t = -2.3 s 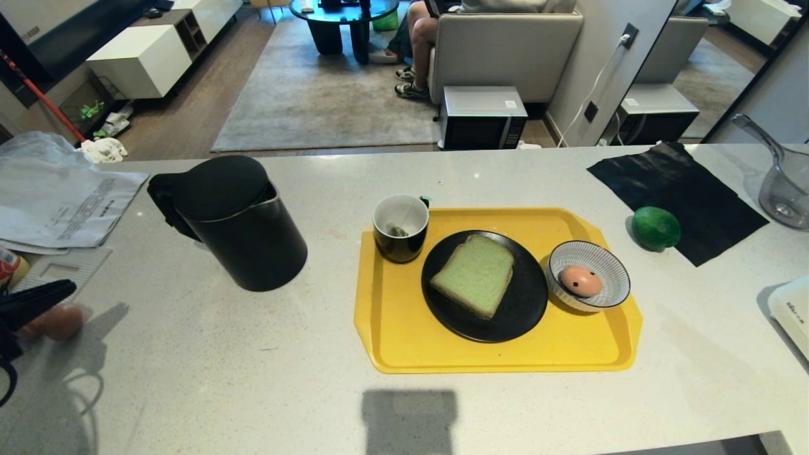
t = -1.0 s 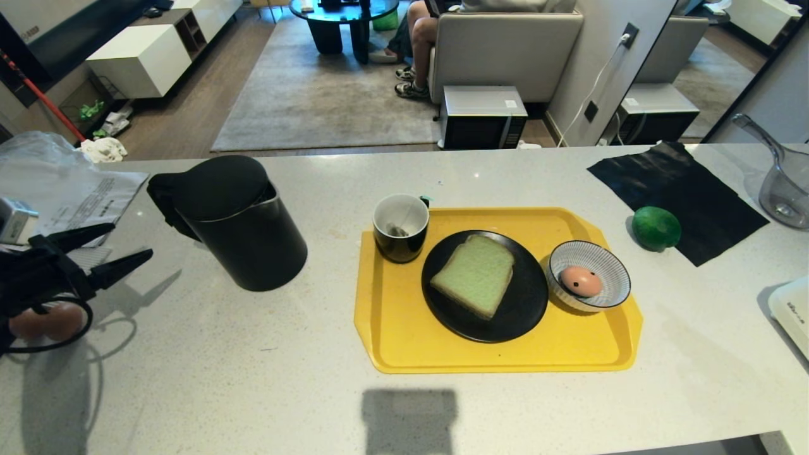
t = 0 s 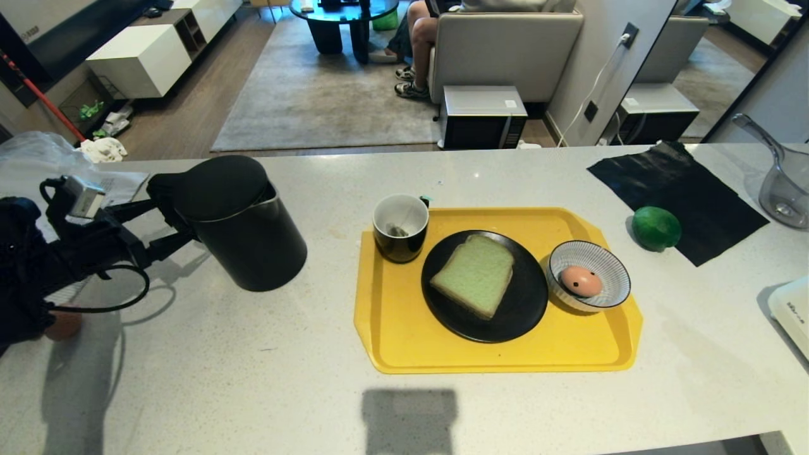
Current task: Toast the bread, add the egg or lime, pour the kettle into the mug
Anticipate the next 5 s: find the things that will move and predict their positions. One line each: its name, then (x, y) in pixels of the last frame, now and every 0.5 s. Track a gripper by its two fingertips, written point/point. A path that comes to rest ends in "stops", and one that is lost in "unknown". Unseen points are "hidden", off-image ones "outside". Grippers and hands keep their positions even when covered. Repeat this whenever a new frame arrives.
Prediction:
black electric kettle: (235, 220) (243, 221) (251, 221) (252, 221) (254, 221) (252, 221) (251, 220) (250, 214) (246, 207) (240, 190) (231, 155)
robot's left gripper: (179, 202)/(216, 229) (200, 185)/(239, 210) (222, 184)/(259, 210) (221, 181)/(259, 206) (219, 176)/(257, 202) (233, 186)/(252, 199) (243, 190)/(253, 198) (240, 186)/(251, 193) (231, 158)/(242, 163) (230, 140)/(241, 146) (219, 102)/(231, 108)

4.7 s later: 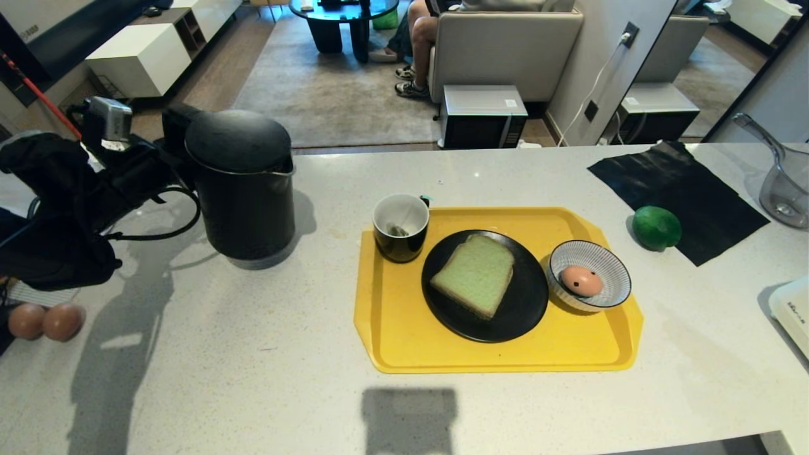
black electric kettle: (238, 181) (228, 142) (224, 107) (233, 91) (254, 90) (276, 91) (278, 72) (266, 58) (253, 45) (245, 36) (247, 40)
robot's left gripper: (226, 127)/(237, 132) (214, 85)/(227, 91) (208, 45)/(221, 52) (210, 19)/(224, 26) (244, 31)/(256, 38) (272, 35)/(285, 43) outside/(276, 4) outside outside outside outside

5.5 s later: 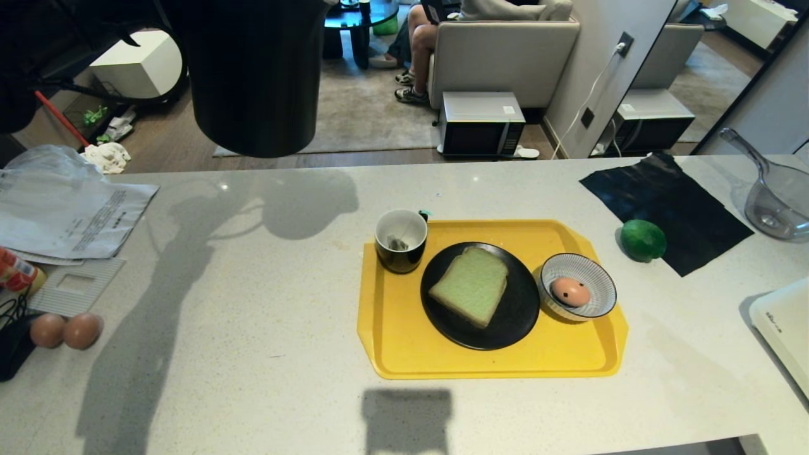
black electric kettle: (249, 43) (242, 47) (235, 51) (238, 49) (249, 52) (301, 85) (316, 107) (306, 132) (294, 146) (299, 147) (307, 143)
robot's left gripper: outside outside outside outside outside (272, 3)/(290, 15) (296, 27)/(311, 43) (304, 57)/(316, 75) (296, 64)/(306, 85) (303, 63)/(311, 85) (309, 55)/(317, 77)

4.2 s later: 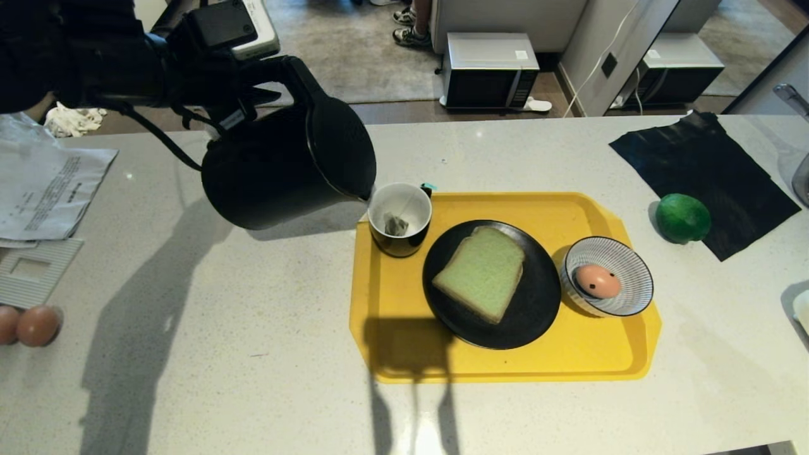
black electric kettle: (289, 149) (305, 146) (307, 142) (312, 137) (315, 137) (317, 138) (317, 138) (316, 140) (318, 139) (316, 141) (310, 139)
robot's left gripper: (295, 65)/(304, 86) (308, 62)/(316, 84) (312, 54)/(320, 77) (319, 46)/(328, 69) (324, 45)/(332, 69) (327, 45)/(335, 70) (328, 46)/(335, 70) (329, 47)/(336, 72) (330, 48)/(337, 72) (328, 48)/(335, 73) (320, 44)/(327, 69)

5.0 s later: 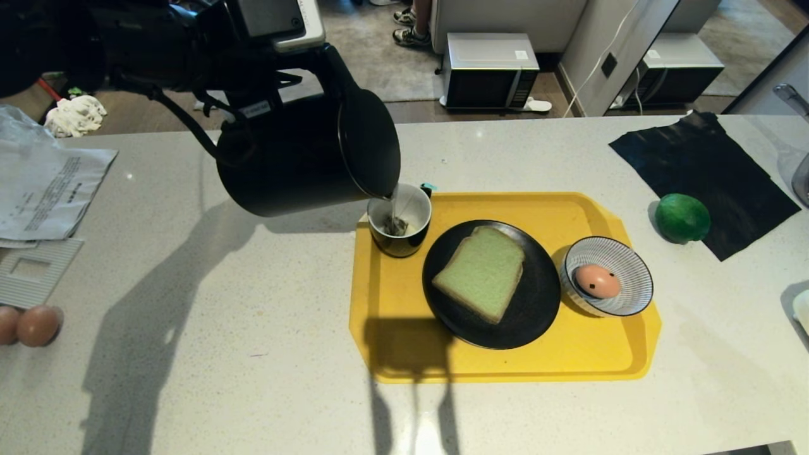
black electric kettle: (310, 139) (307, 127) (304, 116) (300, 102) (276, 80) (242, 62) (249, 52) (262, 53) (275, 68) (281, 105) (282, 128)
robot's left gripper: (320, 44)/(327, 69) (310, 33)/(319, 58) (300, 18)/(313, 43) (290, 2)/(305, 28) outside outside outside outside outside/(221, 2) (218, 57)/(241, 61) (233, 93)/(253, 95)

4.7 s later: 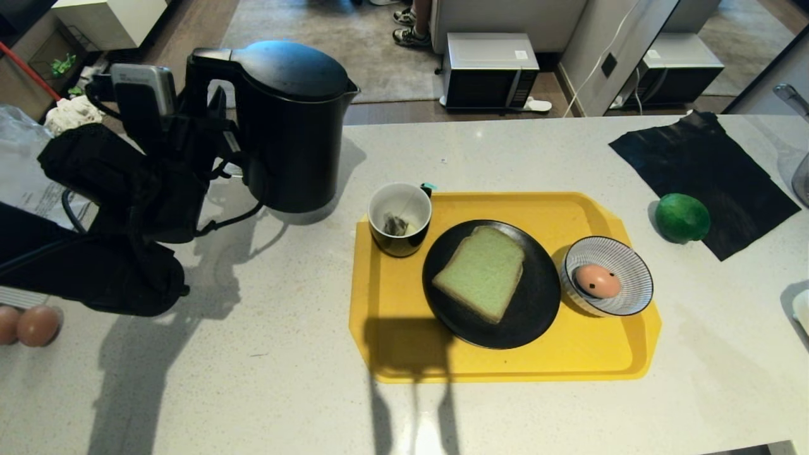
black electric kettle: (283, 123) (282, 133) (280, 144) (281, 148) (278, 152) stops
robot's left gripper: (229, 81)/(250, 83) (228, 100)/(248, 101) (229, 110)/(248, 112) (231, 115)/(250, 117) (235, 128)/(253, 130) (212, 136)/(261, 140) (185, 170)/(255, 178) (137, 162)/(231, 177) (115, 104)/(135, 108) outside outside

